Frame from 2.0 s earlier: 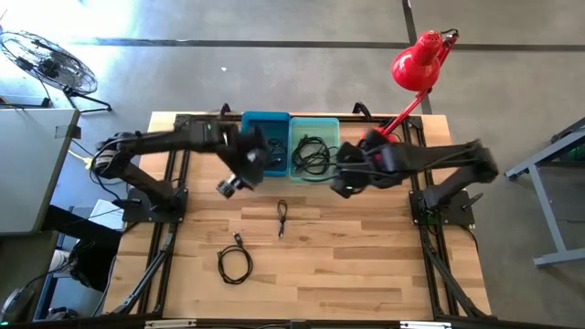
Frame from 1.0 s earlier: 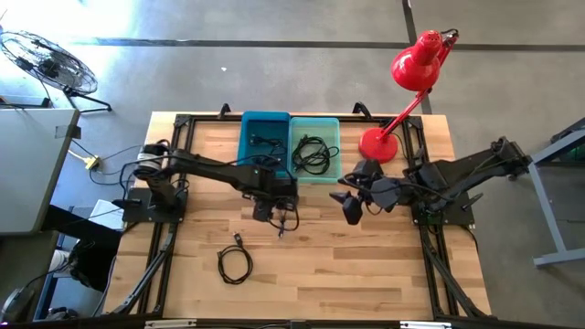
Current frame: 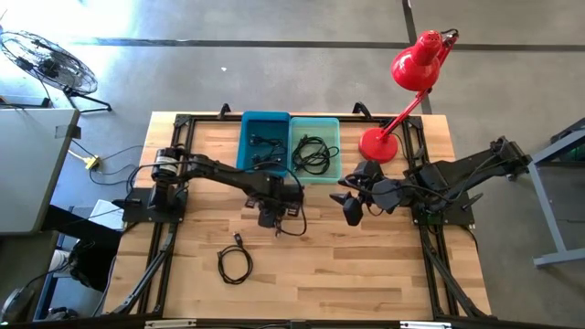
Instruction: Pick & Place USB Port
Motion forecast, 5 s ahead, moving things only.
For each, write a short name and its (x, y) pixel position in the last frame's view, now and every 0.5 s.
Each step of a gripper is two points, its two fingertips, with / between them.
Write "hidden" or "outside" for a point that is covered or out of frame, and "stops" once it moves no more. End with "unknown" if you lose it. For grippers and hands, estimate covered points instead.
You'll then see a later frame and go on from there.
small bundled black USB cable: (281, 218) (279, 206) (278, 173) (275, 137) (273, 140) (271, 142) stops
robot's left gripper: (280, 213)/(274, 212) (273, 203)/(273, 203) (272, 160)/(272, 160) (251, 122)/(251, 122) (257, 141)/(257, 141) (256, 138)/(256, 139) (256, 129)/(253, 137) (257, 120)/(251, 133) (238, 153)/(230, 169) (224, 206)/(215, 220) (215, 233)/(214, 247)
robot's right gripper: (331, 196)/(338, 184) (332, 202)/(339, 189) (333, 206)/(339, 192) (334, 205)/(339, 189) (331, 183)/(338, 167) (330, 174)/(338, 159) (329, 173)/(337, 159) (330, 173)/(337, 158) (328, 176)/(334, 161) (327, 182)/(333, 167) (327, 177)/(334, 162)

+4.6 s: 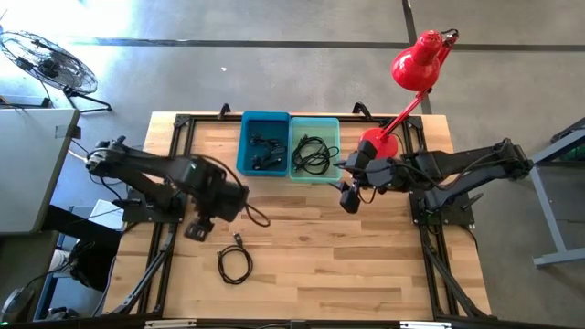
large coiled black USB cable: (235, 261) (235, 261) (235, 261) (235, 261) (235, 261) (235, 260) (234, 253) (242, 244) (256, 209) (265, 165) (281, 144)
robot's left gripper: (217, 214)/(210, 228) (224, 238)/(223, 252) (223, 238)/(227, 253) (229, 241)/(229, 255) (230, 244)/(230, 257) (228, 241)/(229, 247) (231, 237)/(231, 237) (241, 233)/(241, 233) (254, 194)/(254, 194) (257, 148)/(257, 148) (278, 130)/(278, 130)
robot's right gripper: (327, 182)/(333, 166) (327, 176)/(334, 161) (327, 181)/(334, 166) (328, 182)/(335, 167) (328, 187)/(334, 172) (328, 190)/(334, 175) (329, 188)/(334, 172) (328, 188)/(334, 172) (321, 188)/(326, 169) (326, 163)/(336, 143) (331, 157)/(343, 138)

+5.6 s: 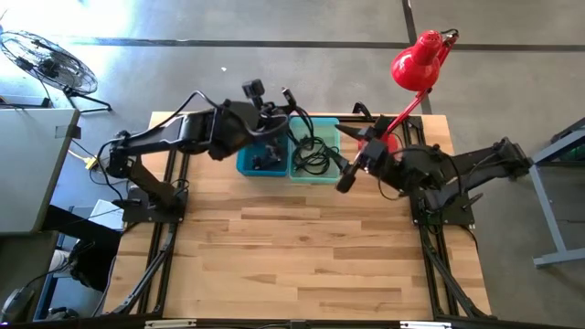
large coiled black USB cable: (298, 120) (302, 114) (306, 122) (312, 121) (328, 112) (316, 145) (311, 149) (315, 147) stops
robot's left gripper: (291, 105)/(291, 105) (295, 99)/(295, 99) (305, 109)/(306, 110) (290, 111)/(291, 118) (258, 169)/(255, 177) (245, 182)/(242, 190) (240, 180)/(238, 188) (236, 165)/(234, 173) (215, 125)/(215, 132) (188, 116)/(188, 116) (188, 136)/(188, 136)
robot's right gripper: (324, 146)/(335, 128) (313, 150)/(320, 132) (314, 146)/(316, 138) (320, 140)/(321, 139) (337, 125)/(338, 125) (327, 149)/(328, 148) (317, 157)/(319, 153) (319, 139)/(324, 129) (358, 120)/(360, 115) (402, 133)/(402, 133) (405, 157)/(405, 157)

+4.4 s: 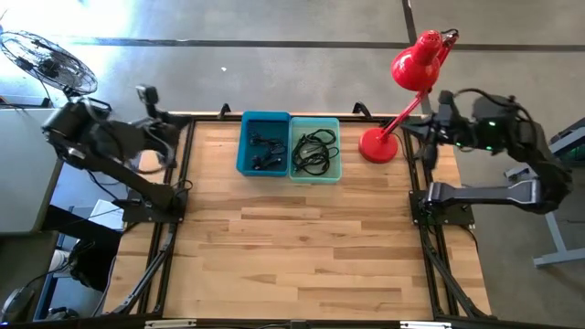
robot's left gripper: (194, 116)/(194, 116) (182, 129)/(182, 129) (196, 153)/(196, 153) (211, 174)/(211, 174) (224, 194)/(224, 194) (229, 201)/(229, 201) (227, 211)/(227, 211) (228, 213)/(228, 213) (230, 205)/(230, 205) (231, 205)/(231, 205) (233, 194)/(233, 194)
robot's right gripper: (396, 125)/(396, 125) (407, 155)/(407, 155) (395, 165)/(395, 165) (379, 171)/(379, 171) (373, 177)/(373, 177) (371, 173)/(371, 173) (366, 182)/(366, 182) (365, 170)/(365, 170) (364, 182)/(364, 182) (364, 182)/(364, 182) (365, 177)/(365, 177)

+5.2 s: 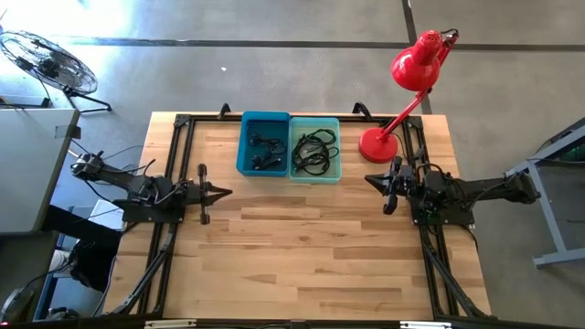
robot's left gripper: (233, 193)/(233, 193) (233, 193)/(233, 193) (233, 193)/(233, 193) (233, 195)/(233, 195) (233, 195)/(233, 195) (232, 194)/(232, 194) (229, 175)/(229, 175) stops

